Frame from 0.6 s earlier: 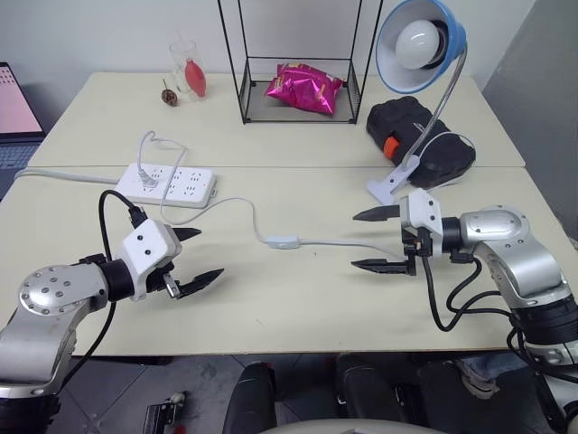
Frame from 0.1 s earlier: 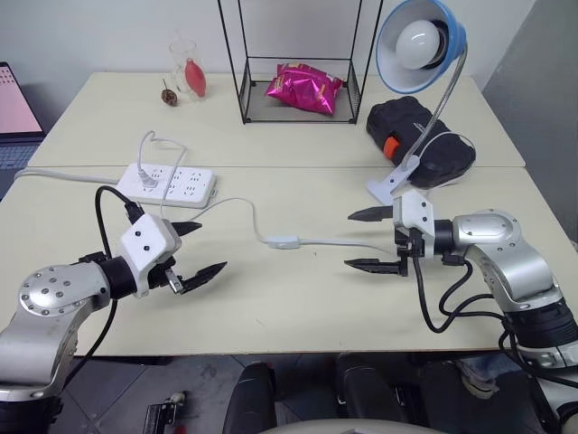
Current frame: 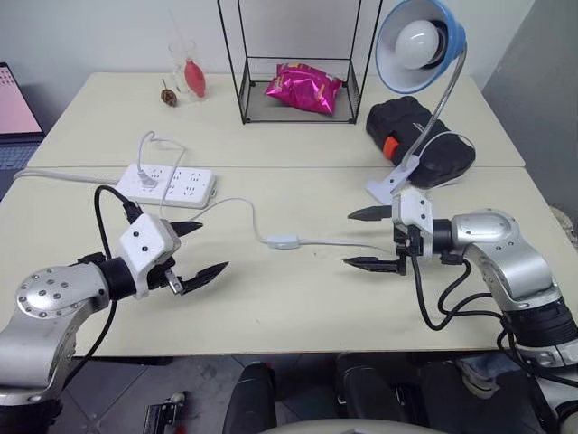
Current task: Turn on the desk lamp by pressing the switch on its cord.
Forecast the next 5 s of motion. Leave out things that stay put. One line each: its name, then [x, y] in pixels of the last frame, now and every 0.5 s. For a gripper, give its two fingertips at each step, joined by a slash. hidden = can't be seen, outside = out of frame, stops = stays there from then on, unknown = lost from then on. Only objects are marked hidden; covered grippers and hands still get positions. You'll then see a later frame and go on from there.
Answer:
left gripper: [203, 224]/[229, 261] [206, 230]/[230, 269] [210, 235]/[231, 276] [212, 239]/[231, 282] [219, 235]/[238, 277] [255, 221]/[268, 262] [261, 225]/[271, 256] [268, 230]/[274, 249] [273, 232]/[277, 245] [268, 227]/[273, 251] [240, 232]/[249, 263]
right gripper: [347, 216]/[342, 259] [326, 220]/[323, 258] [306, 224]/[303, 257] [290, 229]/[288, 254] [289, 237]/[288, 248] [282, 235]/[281, 246] [283, 234]/[282, 245] stops

